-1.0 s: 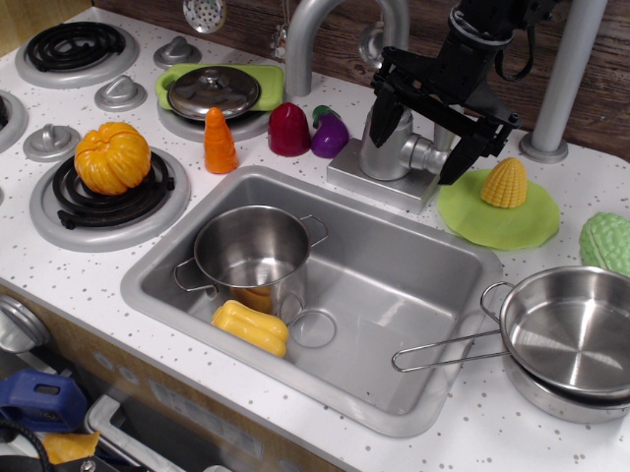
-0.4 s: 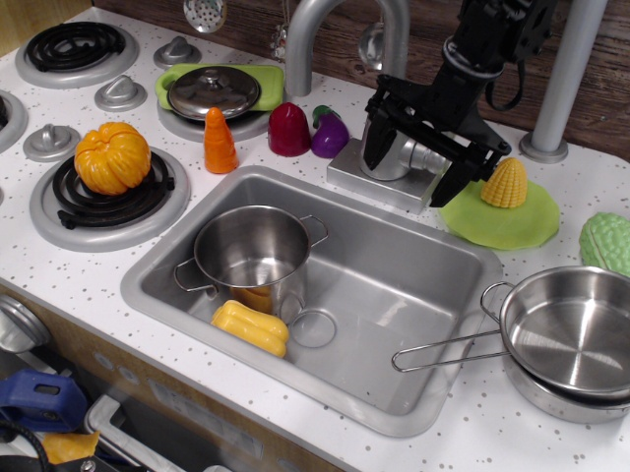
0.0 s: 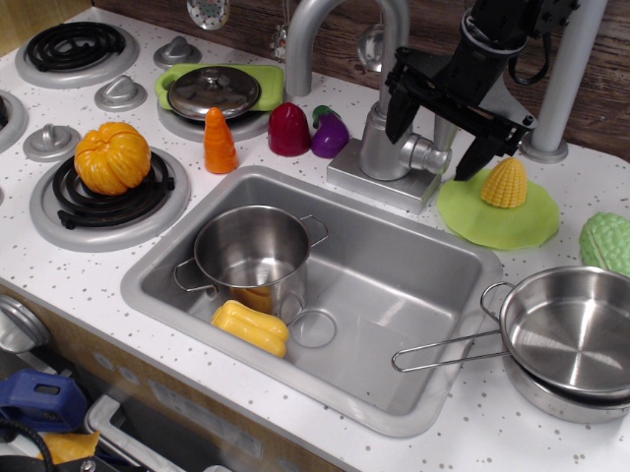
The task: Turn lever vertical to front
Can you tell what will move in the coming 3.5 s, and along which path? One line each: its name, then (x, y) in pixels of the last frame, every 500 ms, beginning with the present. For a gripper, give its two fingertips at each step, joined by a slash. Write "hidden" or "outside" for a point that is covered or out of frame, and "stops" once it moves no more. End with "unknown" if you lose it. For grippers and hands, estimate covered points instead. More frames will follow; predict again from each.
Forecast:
grey faucet lever: (444, 130) (444, 130) hidden hidden hidden hidden (424, 182) (418, 183)
black gripper: (393, 142)/(459, 179) (399, 104)/(464, 142) (401, 120)/(455, 151) (402, 149)/(442, 171) (402, 178)/(429, 191) (394, 209)/(407, 214) (375, 188)/(394, 197) (366, 182)/(418, 209)

